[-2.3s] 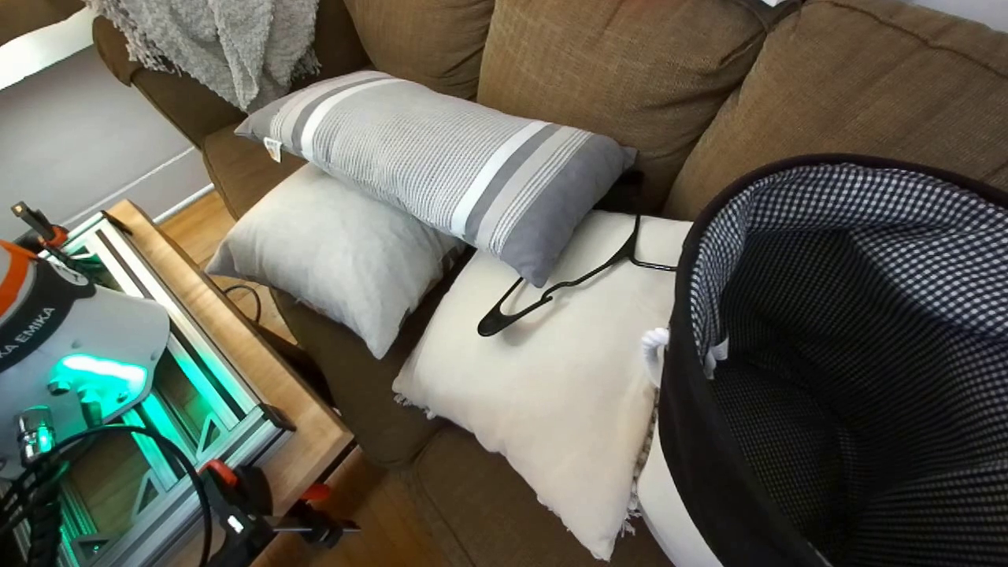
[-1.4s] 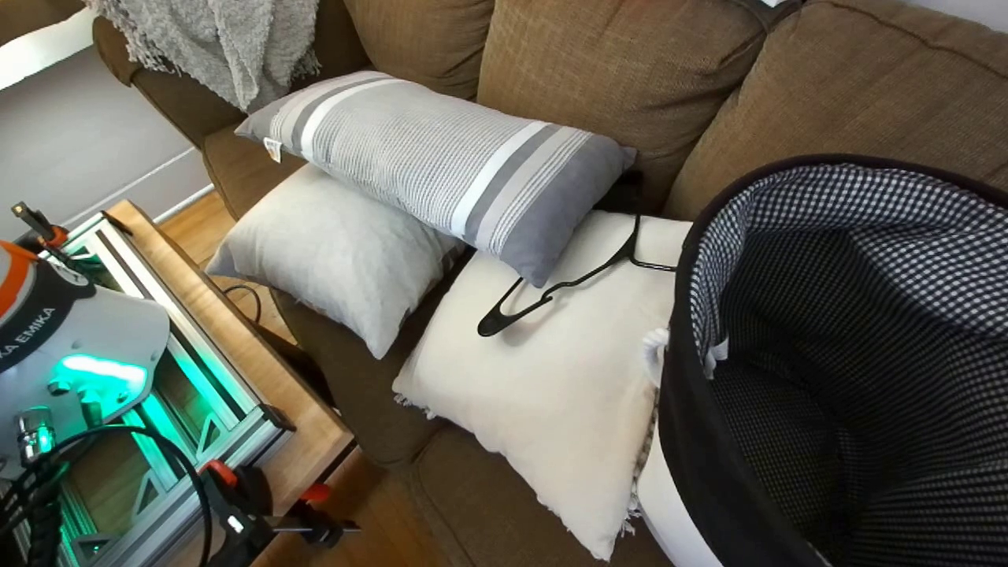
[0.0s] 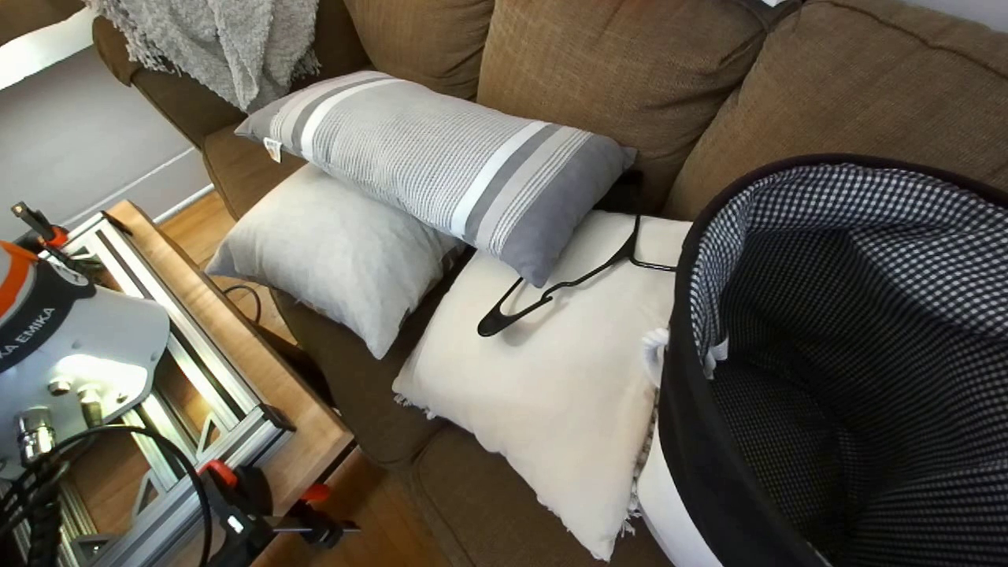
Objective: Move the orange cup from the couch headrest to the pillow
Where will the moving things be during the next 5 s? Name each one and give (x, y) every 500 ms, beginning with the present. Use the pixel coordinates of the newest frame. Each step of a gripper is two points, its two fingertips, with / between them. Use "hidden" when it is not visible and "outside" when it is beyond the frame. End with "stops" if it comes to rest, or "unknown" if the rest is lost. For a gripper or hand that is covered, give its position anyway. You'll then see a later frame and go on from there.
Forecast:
orange plastic cup: hidden hidden hidden hidden hidden (556, 14) (528, 74) (548, 69) (559, 86) (533, 118) (524, 130)
robot gripper: outside outside outside outside outside outside (539, 75)/(554, 35) (555, 67)/(574, 27) (559, 81)/(586, 42) (529, 115)/(556, 78) (516, 122)/(542, 80)

